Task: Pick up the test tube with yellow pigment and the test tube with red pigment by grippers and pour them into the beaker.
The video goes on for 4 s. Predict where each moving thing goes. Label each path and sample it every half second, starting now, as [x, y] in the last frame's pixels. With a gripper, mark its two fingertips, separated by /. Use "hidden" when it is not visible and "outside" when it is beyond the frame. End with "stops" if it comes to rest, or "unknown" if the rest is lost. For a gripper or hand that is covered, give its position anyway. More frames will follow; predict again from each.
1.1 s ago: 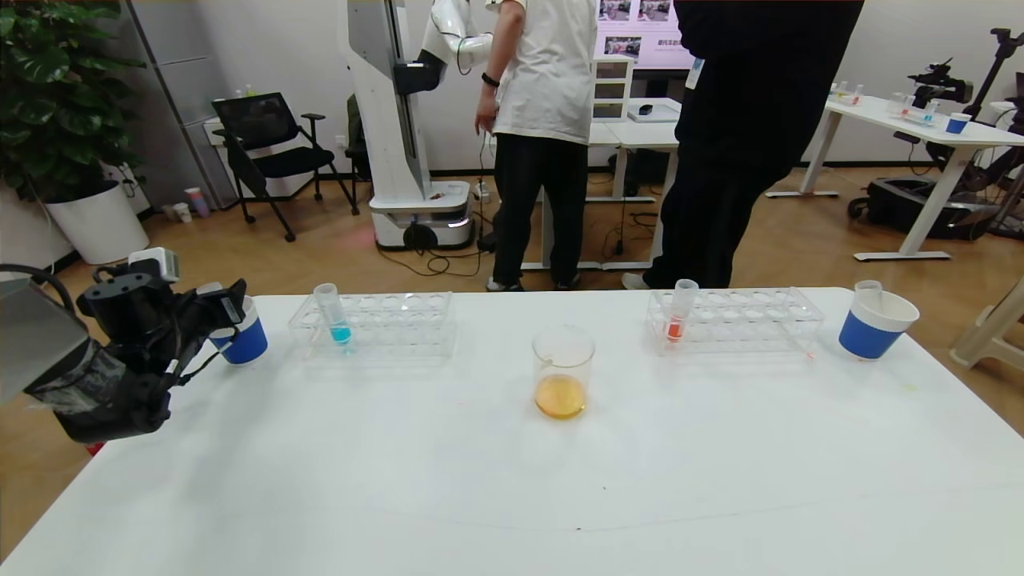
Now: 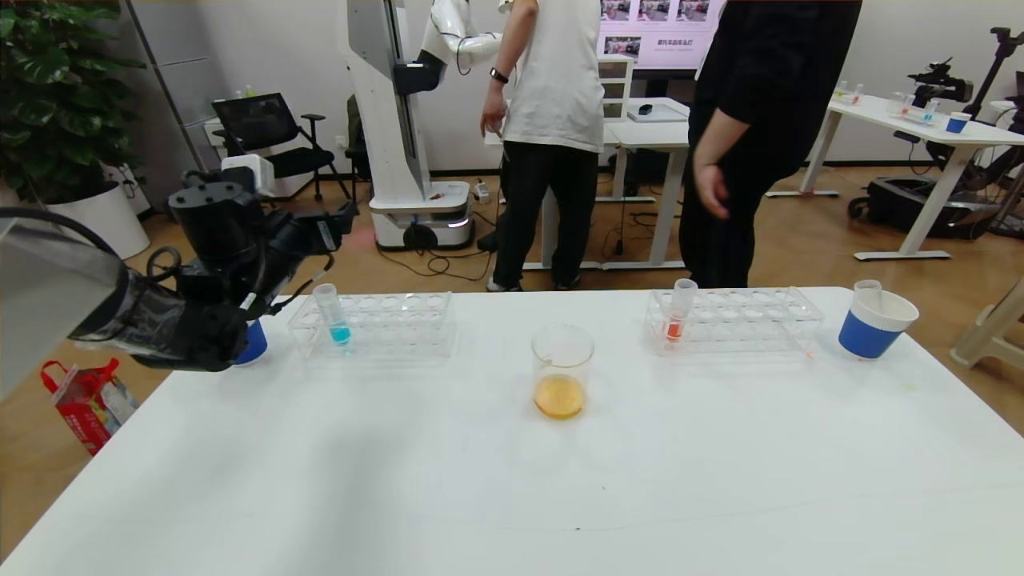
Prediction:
robot's left gripper: [279, 213]/[345, 204] [265, 166]/[341, 159] [101, 81]/[221, 80] outside outside outside outside outside outside

